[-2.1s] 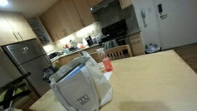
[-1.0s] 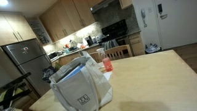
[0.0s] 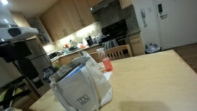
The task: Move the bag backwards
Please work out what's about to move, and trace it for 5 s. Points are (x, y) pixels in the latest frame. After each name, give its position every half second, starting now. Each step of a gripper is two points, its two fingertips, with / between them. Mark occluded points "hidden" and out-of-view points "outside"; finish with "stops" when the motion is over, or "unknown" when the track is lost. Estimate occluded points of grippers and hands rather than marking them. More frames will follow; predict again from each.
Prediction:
gripper: (41, 86)/(37, 82) (42, 86)/(38, 83) (44, 88)/(40, 88) (56, 89)/(51, 90) (56, 90)/(51, 91) (55, 90)/(50, 91) (60, 85)/(55, 89) (63, 83)/(59, 88) (64, 84)/(61, 89) (59, 78)/(59, 86) (53, 68)/(56, 79)

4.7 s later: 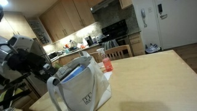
white canvas tote bag: (81, 85) (80, 85) (80, 84) (79, 84) (79, 83) (79, 83) (79, 82) (78, 82) stops
gripper: (56, 73)/(58, 83) (50, 63)/(55, 75) (41, 45)/(52, 61) (22, 27)/(45, 48) (10, 17)/(38, 42) (10, 18)/(38, 42) (5, 11)/(36, 38) outside/(28, 25) outside/(33, 22) outside/(40, 24) outside/(39, 17)

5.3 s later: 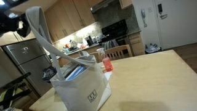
white canvas tote bag: (79, 80) (78, 80) (76, 79) (73, 80) (73, 80) (77, 80) (82, 80) (83, 80) (86, 82) (87, 83) (87, 84)
gripper: (28, 1)/(35, 11) (28, 3)/(29, 3) (24, 4)/(24, 5) (29, 12)/(30, 12) (36, 14)/(37, 14) outside outside outside (49, 11)/(49, 11) (58, 30)/(58, 30) (54, 35)/(54, 35)

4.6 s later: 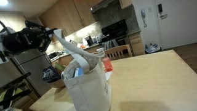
white canvas tote bag: (87, 84) (87, 84) (87, 84) (87, 85) (87, 85) (87, 85) (86, 85) (85, 85) (84, 85) stops
gripper: (58, 31)/(58, 31) (53, 35)/(53, 36) (54, 42)/(54, 42) (56, 49)/(56, 49) (58, 55)/(58, 55) (58, 55)/(58, 55) (52, 62)/(52, 63) (55, 72)/(55, 72) (61, 80)/(61, 80) (64, 81)/(65, 88) (62, 80)/(65, 90)

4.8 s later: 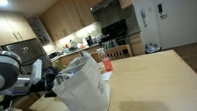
gripper: (63, 80)/(65, 90) (62, 77)/(64, 85) (53, 69)/(55, 73) (50, 71)/(53, 76) (49, 76)/(52, 84) (55, 85)/(57, 96) (58, 88)/(60, 100) (58, 89)/(60, 100) (57, 97)/(59, 110) (53, 102)/outside (60, 110)/outside

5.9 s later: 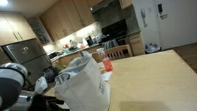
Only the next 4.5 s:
gripper: (63, 104)/outside (65, 99)/(70, 106) (69, 101)/(74, 109) (70, 100)/(76, 107) (68, 103)/(75, 107) (67, 107)/(74, 109) (66, 106)/(73, 108) (70, 108)/(76, 105) (71, 104)/(74, 97) (68, 101)/(71, 93)

